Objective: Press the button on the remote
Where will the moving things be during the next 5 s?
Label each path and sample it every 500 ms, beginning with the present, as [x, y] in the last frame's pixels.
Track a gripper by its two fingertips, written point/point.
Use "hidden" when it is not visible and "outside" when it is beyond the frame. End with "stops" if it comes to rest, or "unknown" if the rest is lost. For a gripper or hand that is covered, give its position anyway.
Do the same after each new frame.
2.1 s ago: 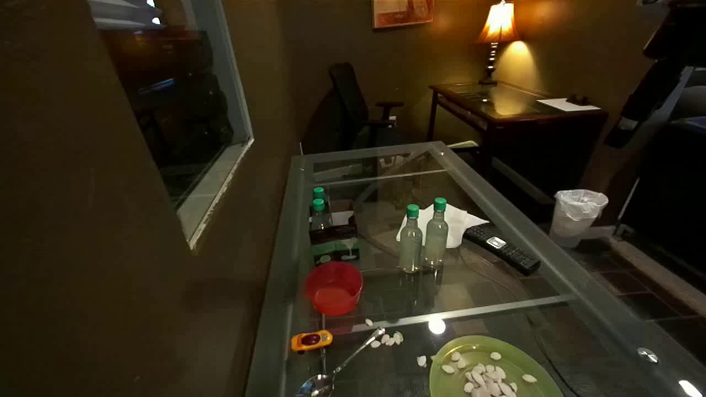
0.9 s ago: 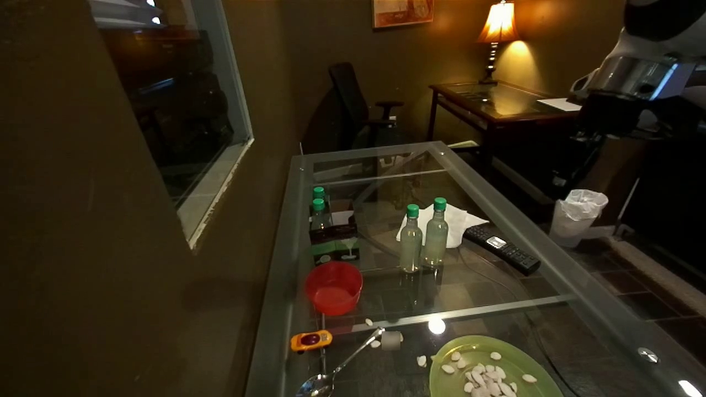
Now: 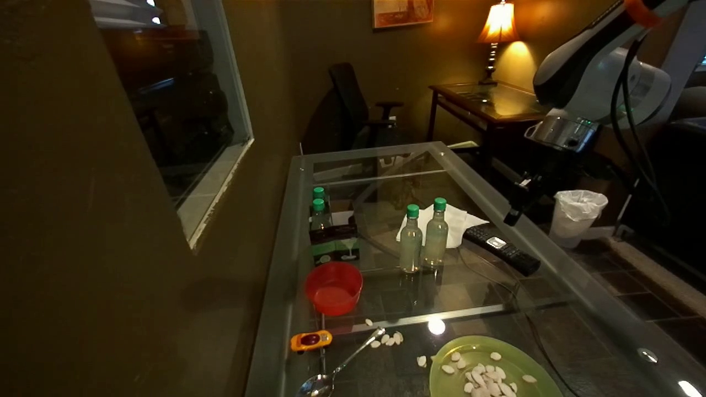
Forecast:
gripper: [510, 225]/[510, 225] [509, 227]/[509, 227] [507, 233]/[507, 233] [500, 239]/[499, 239] [494, 238]/[494, 238] stops

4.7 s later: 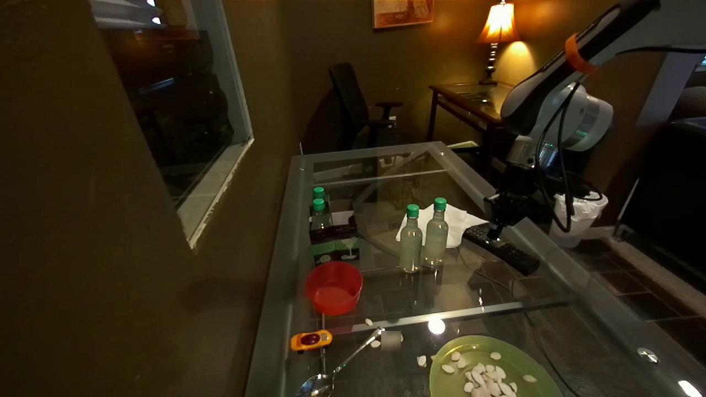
gripper: [494, 239]/[493, 239] [493, 239]/[493, 238] [494, 239]/[494, 239] [494, 239]/[494, 239] [494, 239]/[494, 239] [494, 238]/[493, 238] [498, 225]/[498, 225] [521, 216]/[520, 216] [535, 216]/[522, 216] [542, 211]/[520, 212] [542, 210]/[520, 211]

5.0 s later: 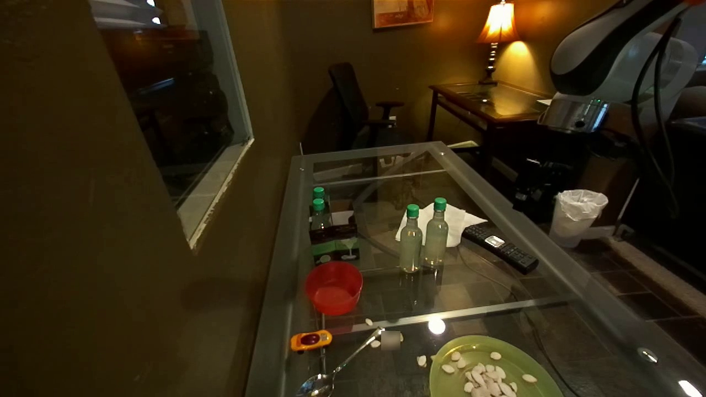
gripper: [542, 210]/[520, 211] [524, 220]/[510, 221] [500, 232]/[498, 232] [490, 239]/[490, 239] [486, 236]/[486, 236] [487, 232]/[487, 232] [483, 230]/[483, 230] [493, 215]/[492, 215] [503, 216]/[503, 216] [509, 220]/[503, 221] [519, 214]/[501, 222]

